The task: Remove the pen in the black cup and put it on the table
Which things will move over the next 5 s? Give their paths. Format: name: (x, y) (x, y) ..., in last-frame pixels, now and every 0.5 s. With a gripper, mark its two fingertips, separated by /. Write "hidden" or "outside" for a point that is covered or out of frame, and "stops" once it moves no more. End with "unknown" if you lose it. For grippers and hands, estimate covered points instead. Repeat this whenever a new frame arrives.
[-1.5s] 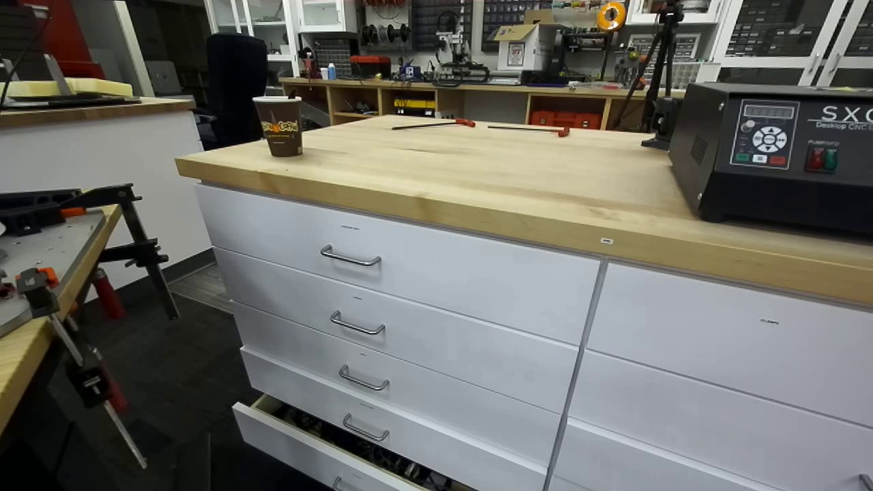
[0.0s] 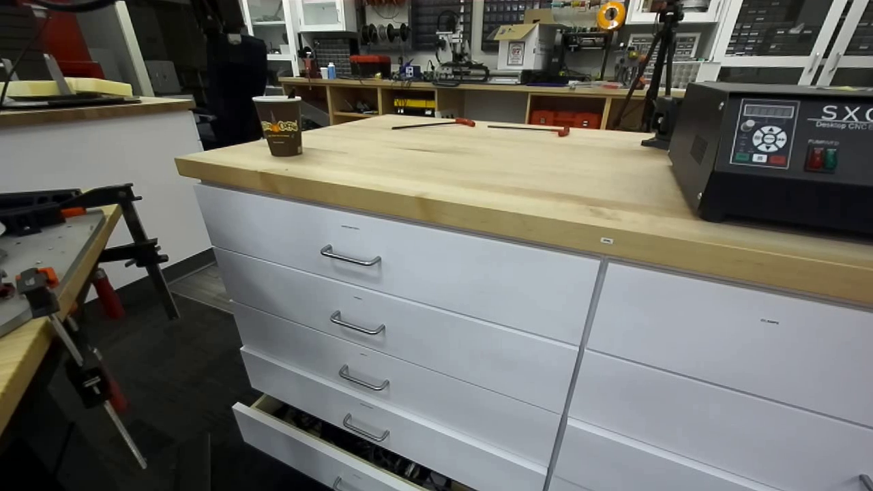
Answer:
gripper: (238, 61)/(221, 60) (278, 82)/(260, 76) (289, 83)/(271, 77) (289, 93)/(270, 87) (291, 93)/(271, 87) (299, 102)/(281, 96) (310, 102)/(294, 98) (316, 98)/(298, 95) (310, 97)/(293, 95) stops

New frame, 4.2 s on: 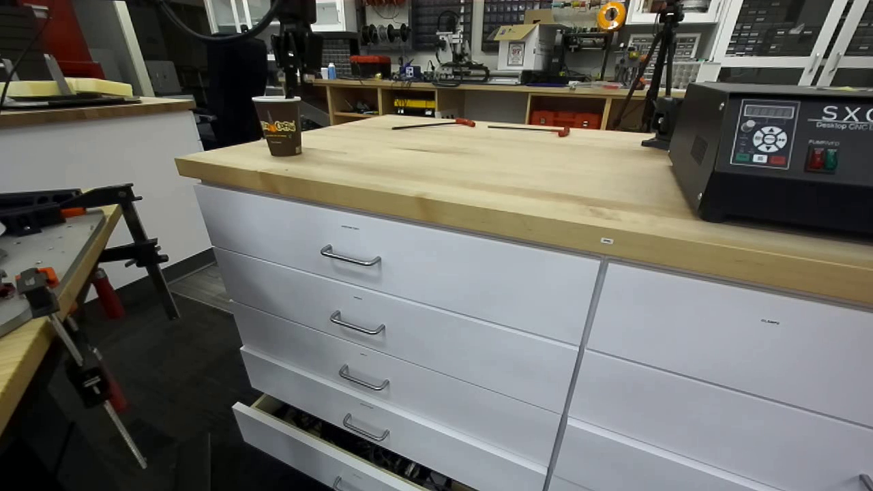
grey marker pen with black cap: (286, 119) (286, 119) (286, 119) (286, 119) (286, 119) (287, 117) (288, 110) (287, 92) (321, 75) (371, 69) (398, 105)
gripper: (308, 96)/(294, 95) (305, 95)/(295, 94) (309, 91)/(289, 89) (303, 90)/(281, 89) (296, 96)/(285, 95) (294, 92)/(290, 92) (294, 84)/(291, 84) (288, 66)/(286, 65) (320, 23)/(317, 23) (369, 22)/(366, 24) (399, 51)/(397, 53)

